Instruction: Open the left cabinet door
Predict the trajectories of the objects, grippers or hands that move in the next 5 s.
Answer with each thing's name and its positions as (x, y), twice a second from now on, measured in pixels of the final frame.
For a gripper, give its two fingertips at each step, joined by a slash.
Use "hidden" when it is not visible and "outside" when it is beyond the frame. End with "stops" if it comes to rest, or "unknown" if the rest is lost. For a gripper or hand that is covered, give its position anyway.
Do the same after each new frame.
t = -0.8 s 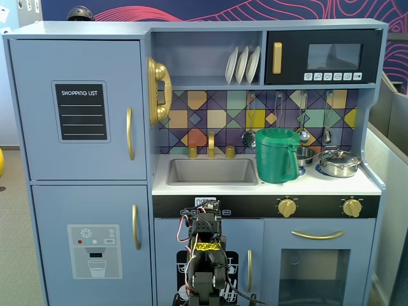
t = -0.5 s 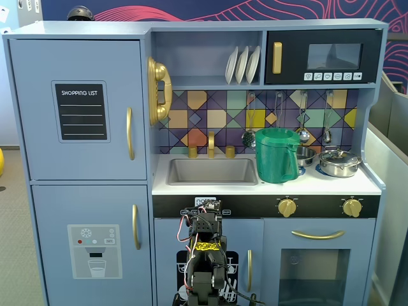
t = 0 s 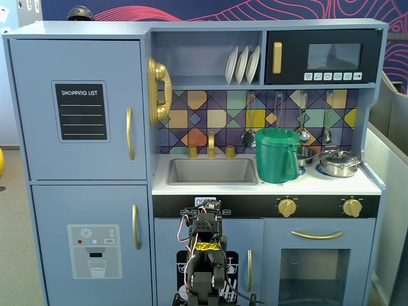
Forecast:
blue cabinet door with shopping list and gold handle: (82, 110) (82, 110) (82, 110) (82, 110) (82, 110) (81, 111) (76, 116) (76, 116) (67, 119) (57, 123) (46, 126)
gripper: (216, 273)/(216, 273) (211, 262)/(211, 262) (174, 186)/(174, 186) (136, 153)/(127, 159) (139, 138)/(127, 142) (124, 141)/(113, 145) (94, 155)/(85, 164) (133, 154)/(124, 161) (164, 161)/(155, 165) (120, 165)/(113, 172) (75, 181)/(70, 190)

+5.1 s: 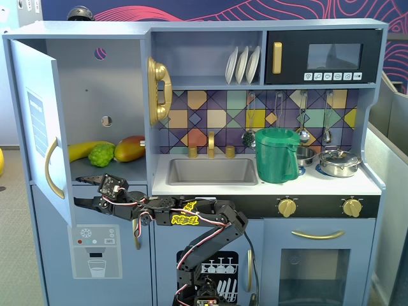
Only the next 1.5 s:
gripper: (76, 181)/(71, 191) (193, 206)/(185, 208) (213, 256)/(205, 256) (213, 275)/(205, 273)

